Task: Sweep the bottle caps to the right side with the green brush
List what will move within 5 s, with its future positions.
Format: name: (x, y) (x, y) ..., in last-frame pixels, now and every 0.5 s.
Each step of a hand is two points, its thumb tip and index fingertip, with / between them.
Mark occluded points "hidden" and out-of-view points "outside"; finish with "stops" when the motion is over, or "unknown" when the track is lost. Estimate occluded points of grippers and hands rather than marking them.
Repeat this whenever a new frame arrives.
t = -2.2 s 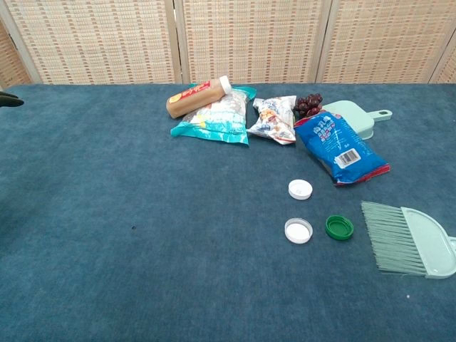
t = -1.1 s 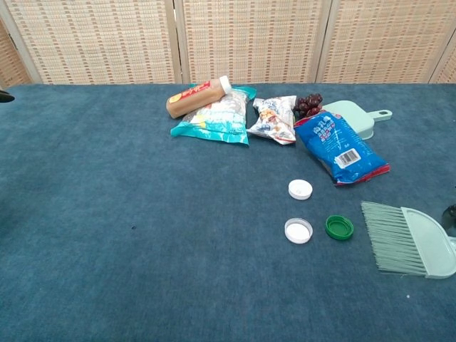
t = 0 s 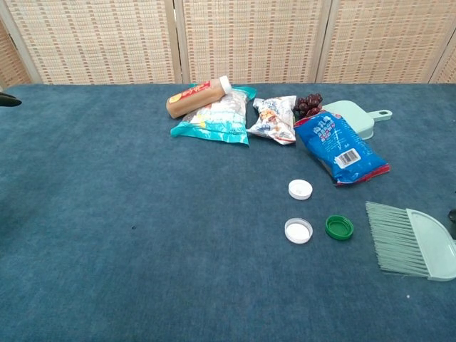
light green hand brush: (425, 243) (423, 243) (425, 211) (385, 188) (324, 191) (323, 200) (356, 197) (410, 195) (441, 190) (437, 179) (374, 174)
green bottle cap: (339, 227) (339, 227) (339, 227) (339, 227) (339, 227) (339, 227) hidden hidden hidden (405, 206) (405, 206)
right robot hand: (455, 248)/(454, 233) (455, 248)/(452, 235) outside outside (364, 172)/(343, 160) (360, 180)/(341, 169) (393, 178)/(373, 168) (444, 174)/(427, 163) outside outside (417, 160)/(398, 146)

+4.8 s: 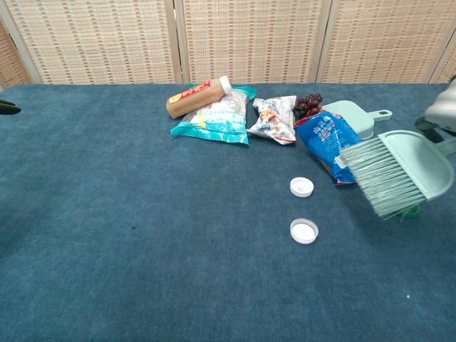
light green hand brush: (410, 167) (321, 184) (327, 178) (356, 175) (332, 175) (329, 190) (367, 186) (419, 191) (415, 177) (381, 193) (407, 188)
white bottle cap: (301, 187) hidden hidden (311, 181) hidden hidden (318, 185) (358, 190) (361, 196) hidden (366, 195)
right robot hand: (453, 152)/(437, 140) (363, 172)/(341, 157) (367, 164)/(345, 152) (397, 160)/(374, 148) (372, 161)/(350, 148) (367, 180)/(348, 166) (406, 170)/(385, 157) (455, 175)/(436, 161) (453, 163)/(441, 149) (426, 177)/(400, 165) (444, 168)/(423, 156)

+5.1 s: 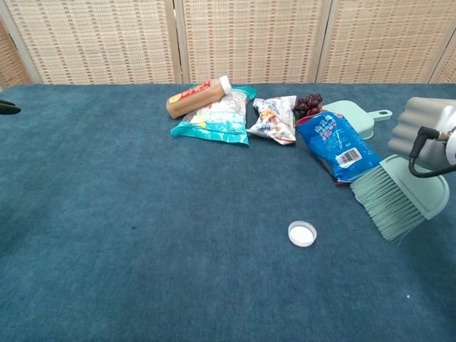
light green hand brush: (412, 187) (446, 186) (438, 182) (381, 184) (309, 206) (333, 201) (383, 194) (422, 189) (444, 182) (450, 170) (439, 177)
white bottle cap: (366, 195) (401, 195) (403, 194) hidden (403, 194) hidden (403, 194) hidden hidden (421, 178) hidden
translucent white bottle cap: (302, 234) (302, 234) (302, 234) (302, 234) hidden hidden hidden hidden hidden (435, 194) hidden
right robot hand: (448, 167)/(427, 155) (455, 160)/(450, 148) outside (428, 165)/(402, 153) (350, 186)/(328, 174) (368, 178)/(349, 168) (414, 171)/(395, 160) (449, 165)/(434, 154) (455, 156)/(451, 146) outside outside

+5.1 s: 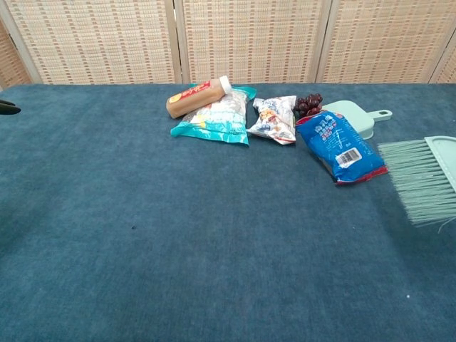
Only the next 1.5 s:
light green hand brush: (436, 179) (435, 223) (434, 235) (433, 236)

